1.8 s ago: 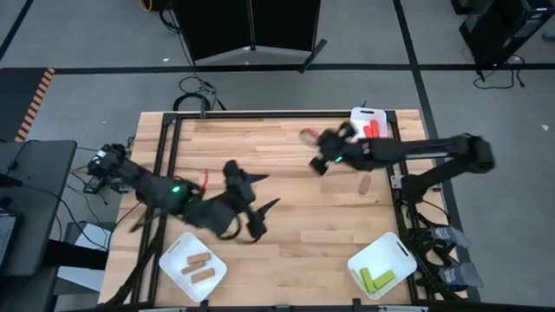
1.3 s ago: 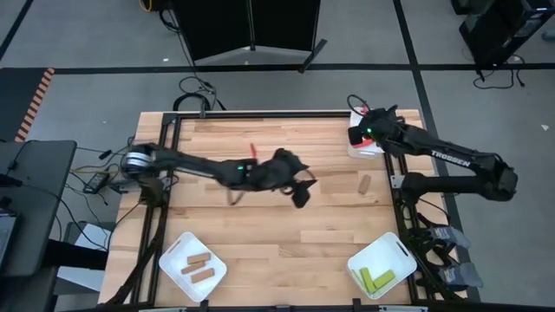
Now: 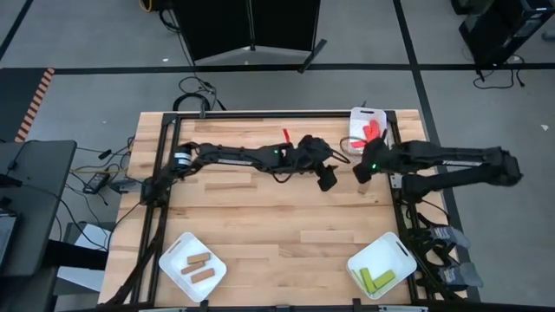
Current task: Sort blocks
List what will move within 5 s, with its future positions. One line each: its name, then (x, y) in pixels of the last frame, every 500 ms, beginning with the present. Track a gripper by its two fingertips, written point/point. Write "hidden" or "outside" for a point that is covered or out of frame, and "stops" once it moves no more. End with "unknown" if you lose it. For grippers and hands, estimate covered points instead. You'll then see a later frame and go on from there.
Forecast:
brown wooden block: (364, 184) hidden hidden hidden hidden hidden hidden hidden hidden hidden (335, 185)
robot's left gripper: (332, 156)/(339, 167) (289, 145)/(295, 154) (274, 151)/(280, 160) (275, 154)/(280, 163) (272, 159)/(278, 168) (299, 170)/(306, 181) (314, 169)/(327, 181) (316, 175)/(331, 188) (310, 179)/(321, 190) (308, 186)/(311, 191) (301, 178)/(304, 183)
robot's right gripper: (365, 162)/(369, 159) (373, 178)/(374, 178) (376, 180)/(376, 180) (368, 182)/(368, 182) (326, 178)/(326, 178) (322, 157)/(322, 157) (327, 151)/(327, 151) stops

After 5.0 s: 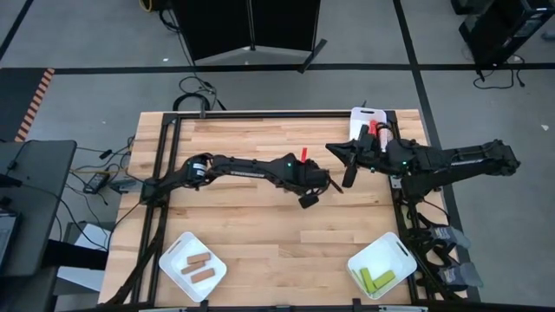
brown wooden block: (335, 185) (304, 214) hidden hidden (210, 265) stops
robot's left gripper: (301, 178)/(304, 183) (286, 186)/(289, 191) (236, 221)/(238, 228) (203, 252)/(206, 261) (237, 233)/(239, 250) (269, 205)/(269, 206) (233, 179)/(233, 179) (229, 183)/(229, 183) (222, 182)/(222, 182) (218, 179)/(218, 180) (217, 178)/(217, 180)
robot's right gripper: (326, 147)/(326, 146) (342, 141)/(342, 141) (339, 144)/(339, 144) (338, 145)/(338, 145) (330, 155)/(330, 154) (328, 191)/(328, 191) (342, 186)/(342, 186) (348, 185)/(348, 185) stops

